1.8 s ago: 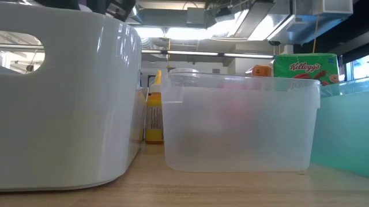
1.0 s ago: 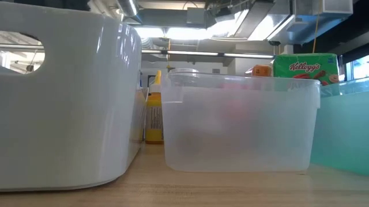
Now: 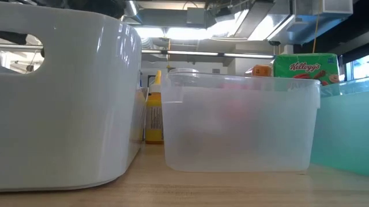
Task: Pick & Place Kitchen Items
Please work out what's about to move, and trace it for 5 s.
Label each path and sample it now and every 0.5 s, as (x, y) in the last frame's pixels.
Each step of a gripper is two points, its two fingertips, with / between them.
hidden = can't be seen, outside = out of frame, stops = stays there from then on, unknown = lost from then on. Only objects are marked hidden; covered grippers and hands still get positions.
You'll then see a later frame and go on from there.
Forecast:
robot's left gripper: (116, 82)/(101, 78) (120, 81)/(101, 75) (126, 76)/(102, 67) (132, 50)/(103, 36) (127, 23)/(108, 11) (110, 44)/(101, 36) (95, 65)/(89, 60) (95, 67)/(88, 62) (93, 65)/(85, 60) (90, 64)/(81, 59) (89, 64)/(78, 59)
robot's right gripper: outside outside outside outside (198, 3)/outside (194, 31)/(206, 32) (175, 61)/(187, 64) (172, 74)/(184, 76) (172, 77)/(189, 80) (171, 86)/(188, 89) (170, 102)/(187, 104)

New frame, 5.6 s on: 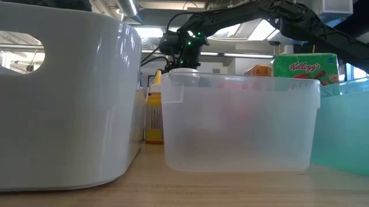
red Froot Loops cereal box: hidden hidden (183, 66) (199, 14) (223, 1) hidden (348, 16) (359, 34) (357, 55) (347, 70) (344, 82)
green Kellogg's cereal box: (304, 100) (304, 100) (304, 100) (304, 100) (304, 100) (304, 100) (304, 100) (304, 100) (303, 100) (299, 101) (296, 102)
robot's left gripper: (88, 64)/(78, 59) (88, 65)/(78, 59) (88, 65)/(78, 59) (90, 64)/(81, 59) (92, 63)/(84, 58) stops
robot's right gripper: (172, 103)/(184, 104) (176, 102)/(181, 102) (177, 57)/(181, 59) outside outside outside outside outside outside/(361, 47) (358, 56)/(345, 59) (347, 65)/(335, 67)

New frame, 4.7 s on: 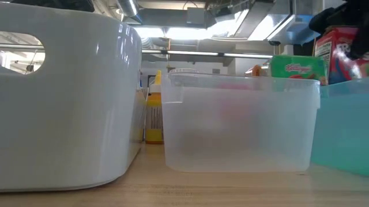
red Froot Loops cereal box: (344, 76) (344, 87) (344, 98) (340, 93) (336, 84) (339, 85) (342, 96) (343, 102) (343, 104) stops
green Kellogg's cereal box: (298, 101) (295, 102) (292, 102) (290, 102) (287, 102) stops
robot's right gripper: (351, 58)/(339, 60) (341, 73)/(331, 74) (339, 75)/(323, 77) (336, 76)/(320, 76) (328, 51)/(313, 55) (335, 54)/(320, 58) (339, 69)/(323, 72) (326, 71)/(313, 74) (336, 70)/(320, 75) (333, 70)/(319, 75) (331, 70)/(316, 75)

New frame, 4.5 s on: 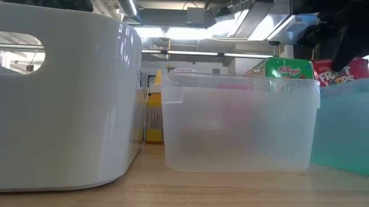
robot's left gripper: (90, 62)/(81, 56) (90, 62)/(81, 55) (90, 62)/(81, 55) (90, 62)/(81, 55) (91, 62)/(82, 55) (50, 17)/outside (22, 24)/outside (19, 38)/outside (15, 41)/outside (6, 49)/outside (8, 46)/outside
robot's right gripper: (333, 70)/(319, 75) (331, 70)/(316, 75) (332, 70)/(315, 75) (330, 47)/(313, 55) outside/(303, 9) outside/(295, 1) outside/(286, 4) outside/(283, 5) outside/(280, 4) outside/(278, 4) outside/(275, 1)

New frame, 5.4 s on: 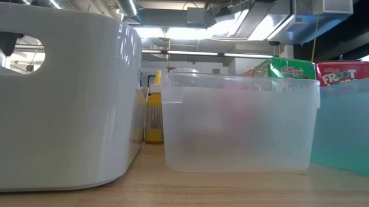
robot's left gripper: (7, 53)/outside outside outside outside outside (1, 49)/outside (22, 2)/outside outside (92, 20)/(72, 11) (88, 53)/(68, 46) (83, 69)/(61, 62)
robot's right gripper: outside outside outside/(271, 1) outside/(268, 2) outside/(267, 3) outside/(268, 3) outside/(268, 3) outside/(263, 8) (269, 2)/(255, 12) outside/(250, 5) outside/(250, 5)

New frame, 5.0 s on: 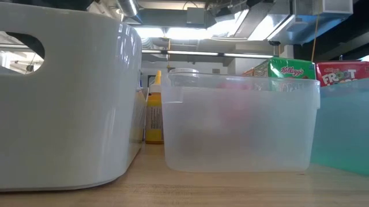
robot's left gripper: (83, 69)/(61, 62) (94, 64)/(63, 54) (109, 34)/(80, 24) (78, 20)/outside outside outside outside outside outside outside outside
robot's right gripper: outside/(250, 5) outside/(248, 3) outside/(249, 3) outside/(251, 3) outside/(249, 1) (271, 10)/(251, 15) (279, 24)/(256, 29) (282, 22)/(258, 29) (280, 21)/(257, 28) (285, 19)/(260, 27) (285, 19)/(260, 27)

